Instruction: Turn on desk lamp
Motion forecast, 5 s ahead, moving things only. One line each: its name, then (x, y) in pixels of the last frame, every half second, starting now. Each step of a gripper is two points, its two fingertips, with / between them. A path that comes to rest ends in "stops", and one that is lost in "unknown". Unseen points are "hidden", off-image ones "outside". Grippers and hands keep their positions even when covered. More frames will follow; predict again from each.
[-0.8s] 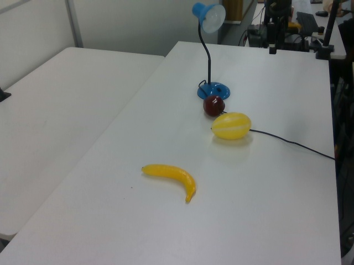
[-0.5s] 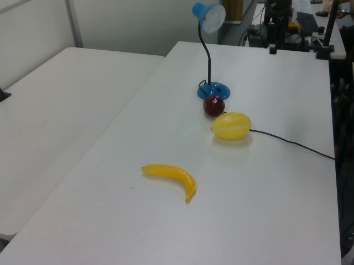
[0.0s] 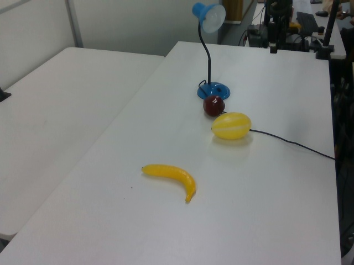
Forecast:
gripper: (284, 44)/(275, 53) (281, 43)/(272, 52) (263, 49)/(259, 52) (250, 52)/(250, 52) (232, 65)/(232, 65) (228, 76)/(228, 76) (223, 82)/(223, 82) (219, 85)/(219, 85) stops

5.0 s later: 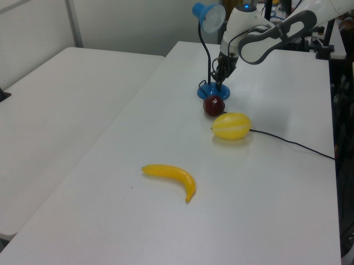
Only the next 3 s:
gripper: (218, 87)/(218, 87) (218, 87)/(218, 87) (219, 87)/(218, 88) (219, 87)/(218, 87) (224, 80)/(224, 80) (240, 75)/(240, 75) (270, 60)/(269, 60)

